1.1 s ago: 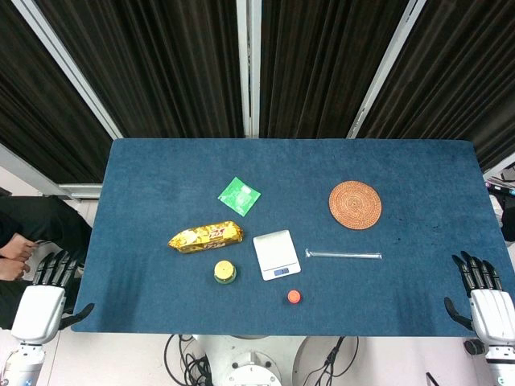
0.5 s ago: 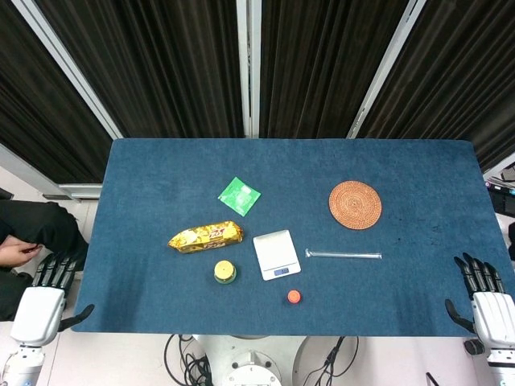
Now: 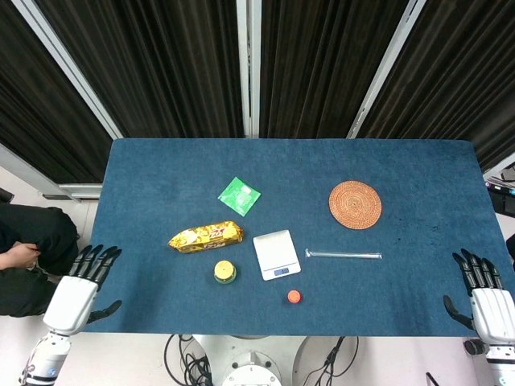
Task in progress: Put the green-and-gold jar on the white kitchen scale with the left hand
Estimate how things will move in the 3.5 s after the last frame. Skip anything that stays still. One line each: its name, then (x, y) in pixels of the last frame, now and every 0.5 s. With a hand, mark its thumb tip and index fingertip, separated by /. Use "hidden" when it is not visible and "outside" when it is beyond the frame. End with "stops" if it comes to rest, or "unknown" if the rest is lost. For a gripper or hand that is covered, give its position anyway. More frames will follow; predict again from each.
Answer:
green-and-gold jar: (224, 273) (224, 273) (224, 273) (223, 274) (237, 272) (262, 264) (274, 253) (274, 256)
left robot hand: (121, 302)/(121, 249) (179, 297)/(197, 257) (214, 297)/(236, 261) (218, 291)/(236, 263) (233, 284)/(248, 262) (259, 276)/(276, 254) (271, 265)/(288, 240) (271, 266)/(298, 232)
human hand on the left: (39, 253)/(36, 261) (43, 249)/(41, 256) (47, 248)/(43, 257) (53, 251)/(46, 259) stops
human hand on the right: (35, 246)/(33, 253) (39, 243)/(37, 250) (42, 243)/(39, 250) (47, 244)/(42, 251) stops

